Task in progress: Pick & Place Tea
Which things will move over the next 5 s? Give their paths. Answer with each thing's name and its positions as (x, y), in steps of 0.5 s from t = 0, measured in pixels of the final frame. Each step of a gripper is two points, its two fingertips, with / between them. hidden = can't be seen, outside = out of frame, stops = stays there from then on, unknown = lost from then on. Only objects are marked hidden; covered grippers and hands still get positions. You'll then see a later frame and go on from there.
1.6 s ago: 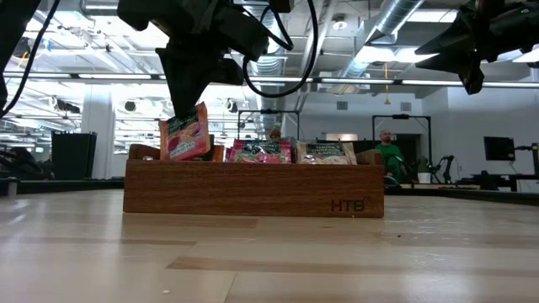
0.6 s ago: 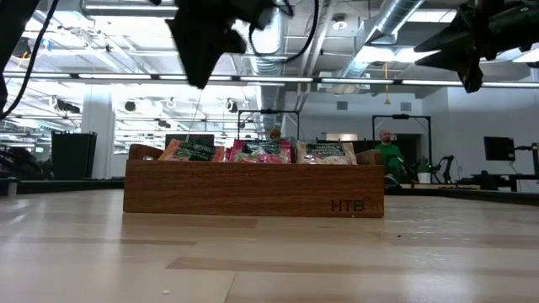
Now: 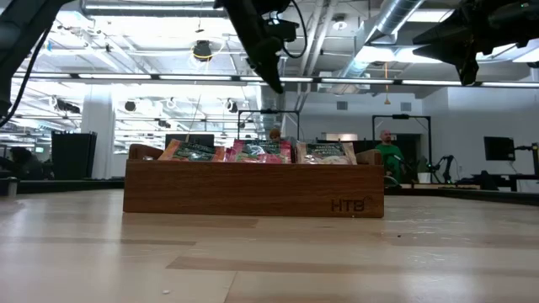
robot's left gripper: (279, 93)/(280, 93) (287, 101)/(289, 102) (242, 93)/(244, 89) (226, 84)/(228, 80) (204, 89)/(206, 85) (191, 99)/(194, 95) (186, 105)/(190, 100) stops
robot's right gripper: (412, 45)/(411, 54) (410, 41)/(410, 50) (354, 57)/(358, 62) (304, 96)/(309, 99) (284, 120)/(289, 123) (281, 133)/(290, 139) (277, 146)/(288, 152) (279, 156)/(291, 163) (272, 165)/(284, 174) (280, 168)/(292, 176) (279, 167)/(291, 176)

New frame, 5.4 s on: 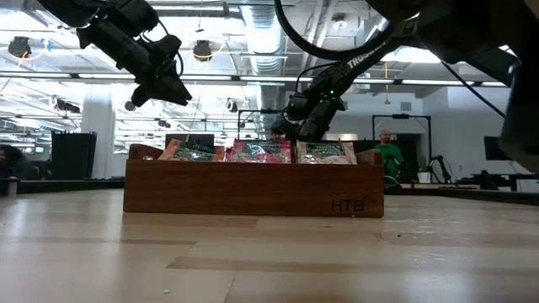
robot's right gripper: (282, 169)/(295, 177) (271, 163)/(283, 173) (263, 163)/(273, 175) (278, 169)/(287, 177) (279, 173)/(288, 181) (257, 156)/(264, 163) (267, 157)/(267, 157) (282, 158)/(282, 158) (283, 179)/(284, 179) (300, 190)/(300, 190) (305, 173)/(305, 173)

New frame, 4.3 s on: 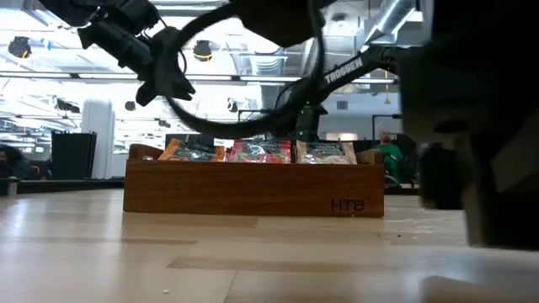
robot's right gripper: (294, 190)/(294, 190) (310, 186)/(310, 187) (288, 165)/(288, 166) (293, 166)/(295, 166) (297, 168)/(311, 174) (300, 175)/(313, 181) (297, 180)/(311, 186) (299, 185)/(311, 191) (304, 189)/(309, 191) (308, 190)/(309, 190) (309, 181)/(309, 181)

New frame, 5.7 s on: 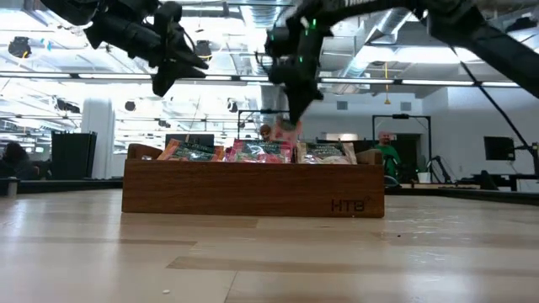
orange tea packet: (285, 135) (265, 88) (262, 73) (265, 72) (263, 69) (262, 69) (262, 70) (263, 70) (262, 68) (254, 77) (232, 85)
robot's left gripper: (206, 76)/(208, 69) (218, 55)/(219, 46) (249, 57)/(249, 47) (253, 51)/(254, 41) (254, 54)/(254, 44) (269, 58)/(270, 48) (266, 65)/(267, 56) (267, 59)/(267, 52) (267, 56)/(267, 56) (267, 57)/(267, 57) (239, 76)/(239, 76)
robot's right gripper: (294, 126)/(294, 126) (279, 77)/(279, 77) (277, 59)/(277, 59) (280, 60)/(280, 60) (279, 60)/(279, 60) (274, 55)/(274, 55) (277, 57)/(277, 57) (278, 58)/(278, 58) (278, 58)/(278, 58) (280, 55)/(280, 62) (298, 64)/(296, 76)

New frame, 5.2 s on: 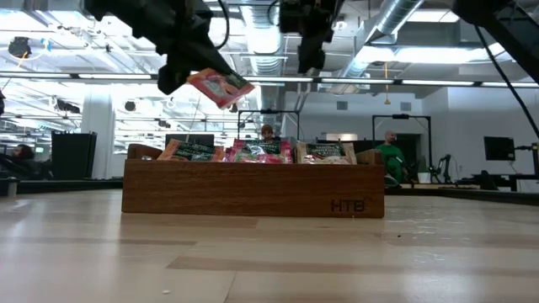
orange tea packet: (221, 87) (221, 68) (208, 72) (176, 110) (188, 120) (200, 130) (201, 129) (201, 132) (198, 139) (194, 140) (190, 146)
robot's left gripper: (231, 73)/(231, 73) (231, 56)/(231, 56) (225, 54)/(225, 54) (189, 87)/(189, 87) (195, 100)/(195, 100) (207, 105)/(207, 105) (211, 97)/(211, 97) (210, 106)/(210, 106) (205, 113)/(205, 113) (202, 118)/(202, 118) (201, 120)/(201, 120)
robot's right gripper: (301, 62)/(300, 74) (345, 8)/(342, 18) (391, 26)/(389, 35) outside/(419, 10) outside/(425, 4) outside/(425, 4) (432, 20)/(427, 30) (436, 46)/(433, 56) (438, 43)/(434, 53) stops

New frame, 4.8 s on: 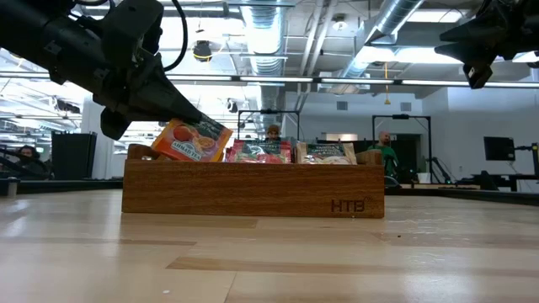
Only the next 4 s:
orange tea packet: (192, 141) (187, 153) (190, 163) stops
robot's left gripper: (201, 119)/(201, 119) (197, 127)/(198, 124) (195, 128)/(201, 120) (199, 97)/(204, 87) (202, 131)/(206, 118) (196, 147)/(201, 135) (188, 152)/(193, 141) (203, 135)/(208, 123) (199, 143)/(204, 132)

